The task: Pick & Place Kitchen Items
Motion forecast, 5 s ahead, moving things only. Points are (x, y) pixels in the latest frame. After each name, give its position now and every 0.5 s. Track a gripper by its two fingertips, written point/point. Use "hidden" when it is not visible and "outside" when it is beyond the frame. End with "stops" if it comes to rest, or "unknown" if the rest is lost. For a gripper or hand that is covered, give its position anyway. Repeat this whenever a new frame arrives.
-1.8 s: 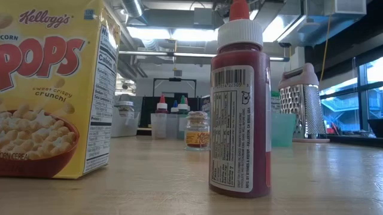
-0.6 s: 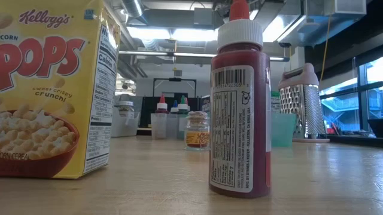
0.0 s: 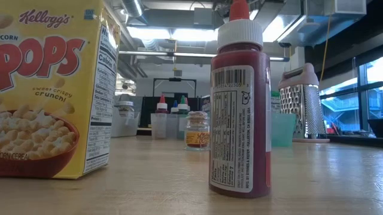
small red cereal box: hidden (109, 0) hidden hidden (168, 5) (166, 6) (164, 8) (161, 10) (161, 10) (161, 10) (164, 8)
black robot gripper: outside outside outside outside (130, 14)/(200, 0) (129, 14)/(200, 5) (128, 15)/(200, 11) (127, 16)/(200, 17) (127, 16)/(200, 18) (127, 16)/(200, 18) (127, 15)/(204, 17)

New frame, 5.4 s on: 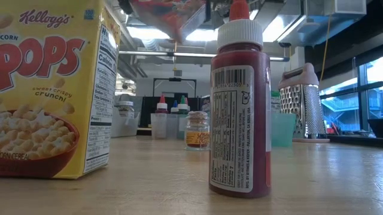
small red cereal box: (168, 5) hidden hidden (314, 0) (288, 27) (263, 53) hidden hidden hidden hidden hidden
black robot gripper: (128, 13)/(209, 16) outside outside outside outside (263, 45)/(254, 53) (259, 65)/(250, 72) (255, 85)/(246, 91) (255, 95)/(246, 99) (256, 100)/(247, 103) (257, 100)/(244, 103)

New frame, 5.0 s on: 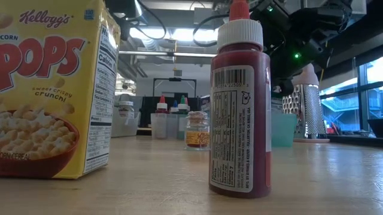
black robot gripper: (257, 100)/(244, 103) (256, 88)/(235, 97) (255, 83)/(235, 92) (242, 57)/(227, 69) outside outside outside outside outside outside (195, 64)/(194, 72)

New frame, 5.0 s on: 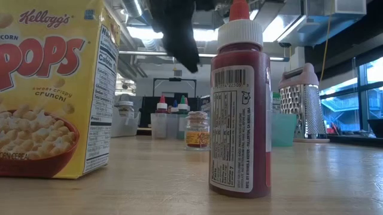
small glass spice jar with yellow label: (197, 131) (197, 131) (197, 131) (197, 131) (196, 131) (200, 131) (200, 127) (172, 108) (130, 92) (111, 84) hidden
black robot gripper: (195, 64)/(194, 72) (195, 100)/(196, 107) (203, 111)/(202, 116) (202, 117)/(202, 120) (199, 124)/(199, 124) (201, 129)/(201, 128) (200, 125)/(201, 124) (172, 105)/(174, 107) (129, 88)/(134, 91) (108, 81)/(116, 83) (103, 86)/(111, 89)

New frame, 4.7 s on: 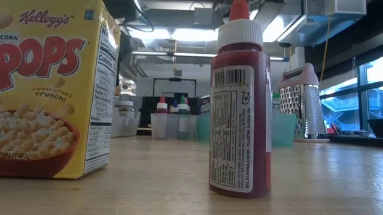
black robot gripper: (107, 80)/(114, 83) (101, 90)/(109, 92) (95, 99)/(104, 101) (90, 109)/(99, 110) (85, 99)/(107, 104) (76, 78)/(107, 88) outside outside outside outside outside

